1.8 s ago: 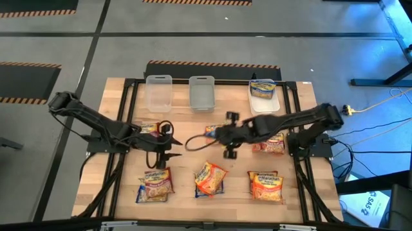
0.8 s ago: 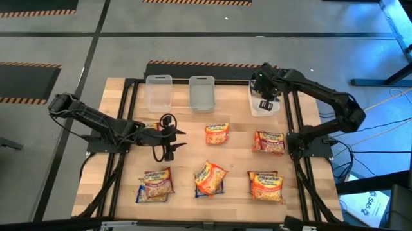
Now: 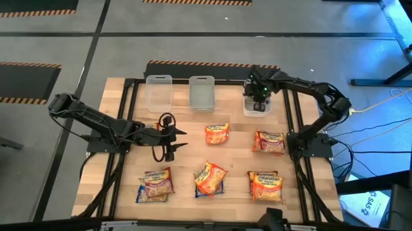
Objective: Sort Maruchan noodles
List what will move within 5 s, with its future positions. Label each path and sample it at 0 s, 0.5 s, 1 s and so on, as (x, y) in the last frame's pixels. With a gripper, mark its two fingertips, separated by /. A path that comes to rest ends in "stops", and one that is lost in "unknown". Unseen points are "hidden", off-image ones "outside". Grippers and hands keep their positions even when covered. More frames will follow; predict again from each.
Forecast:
robot's left gripper: (187, 134)/(188, 143) (188, 134)/(188, 143) (188, 134)/(188, 144) (188, 135)/(189, 144) (188, 136)/(189, 146) (188, 136)/(189, 146) (188, 136)/(189, 146) (192, 148)/(191, 157) (184, 170)/(183, 179) (147, 191)/(147, 200) (151, 186)/(152, 194)
robot's right gripper: (254, 100)/(255, 98) (253, 97)/(254, 95) (258, 94)/(259, 88) (257, 94)/(258, 88) (257, 89)/(259, 83) (255, 87)/(257, 81) (250, 90)/(252, 84) (227, 135)/(227, 127) (212, 174)/(210, 166) (207, 187)/(206, 178) (206, 184)/(205, 175)

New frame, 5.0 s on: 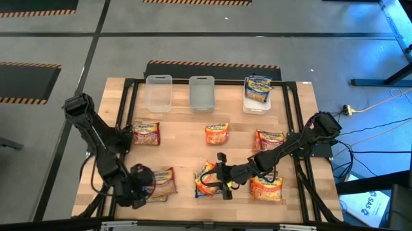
blue Maruchan noodle packet: (152, 191) (152, 191) (152, 191) (153, 192) (162, 193) (161, 192) (161, 191) (163, 189) (169, 184) (174, 180) (177, 176)
maroon Maruchan noodle packet: (162, 183) (177, 180) (177, 180) (178, 180) (185, 180) (186, 181) stops
robot's left gripper: (151, 186)/(152, 194) (155, 185)/(157, 193) (138, 189)/(143, 194) (142, 188)/(147, 192) (153, 188)/(155, 192) (157, 187)/(157, 187) (157, 185)/(157, 185) (154, 189)/(154, 189) (159, 186)/(159, 186) (164, 179)/(164, 179) (168, 176)/(168, 176)
robot's right gripper: (206, 184)/(205, 175) (207, 182)/(207, 174) (206, 182)/(205, 173) (204, 184)/(203, 175) (203, 184)/(202, 175) (203, 183)/(202, 175) (201, 183)/(200, 175) (199, 180)/(199, 170) (198, 182)/(198, 169) (188, 184)/(187, 172) (181, 187)/(179, 174)

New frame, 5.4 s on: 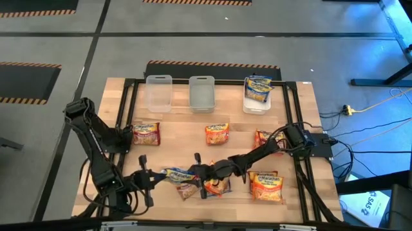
blue Maruchan noodle packet: (178, 176) (179, 172) (186, 174) (187, 176) (185, 177) (185, 178) (186, 179) (185, 178) stops
robot's left gripper: (169, 175)/(169, 175) (164, 173)/(165, 179) (162, 166)/(164, 173) (167, 168)/(169, 178) (173, 170)/(174, 181) (180, 175)/(180, 185) (181, 176)/(181, 182) (174, 173)/(174, 179) (179, 171)/(179, 177) (182, 169)/(183, 175) (182, 170)/(183, 176)
robot's right gripper: (180, 182)/(180, 178) (186, 175)/(186, 170) (194, 179)/(194, 175) (194, 178)/(194, 173) (191, 179)/(191, 175) (188, 182)/(187, 177) (188, 182)/(187, 177) (200, 178)/(200, 164) (193, 179)/(193, 163) (187, 182)/(187, 168) (186, 178)/(186, 168)

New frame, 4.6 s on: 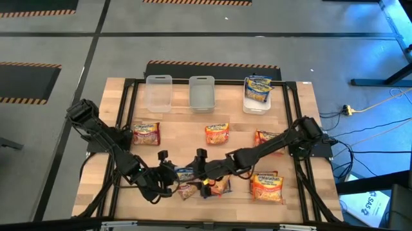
blue Maruchan noodle packet: (186, 175) (186, 176) (184, 173) (189, 167) (215, 133) (249, 87) (256, 91) (259, 94) stops
robot's left gripper: (182, 169)/(183, 175) (182, 170)/(183, 176) (178, 173)/(178, 179) (177, 164)/(177, 171) (169, 151)/(170, 158) (174, 144)/(175, 150) (184, 155)/(184, 161) stops
robot's right gripper: (186, 183)/(186, 168) (186, 178)/(186, 170) (189, 176)/(188, 171) (195, 166)/(195, 162) (224, 131)/(225, 127) (253, 92)/(254, 89) (261, 96)/(262, 93) (261, 99)/(262, 96) (257, 102)/(258, 100) (257, 98)/(259, 92) (259, 94)/(261, 86)

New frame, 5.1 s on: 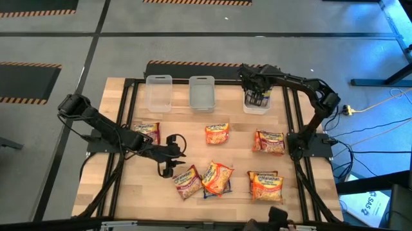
blue Maruchan noodle packet: (216, 185) (216, 185) (216, 185) (216, 185) (216, 185) (214, 183) (212, 182) (212, 182) (212, 183) (211, 188) (208, 191)
maroon Maruchan noodle packet: (188, 182) (188, 182) (188, 182) (183, 184) (176, 187) (172, 188) stops
orange Maruchan noodle packet: (217, 178) (217, 178) (217, 178) (217, 178) (216, 178) (213, 175) (210, 173) (209, 172) (208, 170) (204, 166) (202, 165)
robot's left gripper: (186, 157)/(186, 163) (187, 158)/(187, 163) (190, 172)/(189, 178) (182, 182)/(182, 188) (175, 187)/(175, 193) (193, 186)/(193, 192) (198, 186)/(197, 192) (197, 188)/(197, 194) (205, 188)/(205, 194) (206, 193)/(206, 199) (195, 197)/(193, 203)
robot's right gripper: (258, 95)/(261, 87) (240, 118)/(242, 110) (221, 170)/(221, 161) (222, 184)/(224, 175) (225, 188)/(226, 180) (225, 196)/(226, 188) (209, 176)/(212, 169) (213, 183)/(215, 175) (214, 182)/(217, 174) (201, 164)/(204, 157) (216, 173)/(219, 165)

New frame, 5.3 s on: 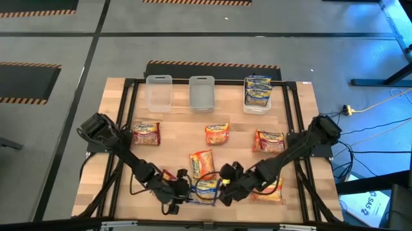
blue Maruchan noodle packet: (204, 192) (203, 192) (204, 193) (206, 193) (207, 192) (206, 191) (205, 187) (203, 173) (205, 159) (219, 147) (223, 148)
robot's left gripper: (195, 194)/(193, 200) (194, 191)/(193, 197) (195, 189)/(194, 195) (197, 188)/(197, 194) (199, 189)/(199, 195) (200, 191)/(200, 197) (193, 190)/(192, 196) (184, 181)/(184, 187) (193, 164)/(193, 170) (197, 147)/(198, 154) (200, 144)/(201, 151)
robot's right gripper: (215, 188)/(219, 181) (218, 195)/(222, 192) (215, 195)/(222, 190) (212, 194)/(219, 190) (206, 191)/(212, 186) (206, 189)/(210, 185) (205, 198)/(206, 195) (204, 192)/(203, 188) (209, 158)/(209, 153) (225, 146)/(225, 141) (227, 149)/(226, 145)

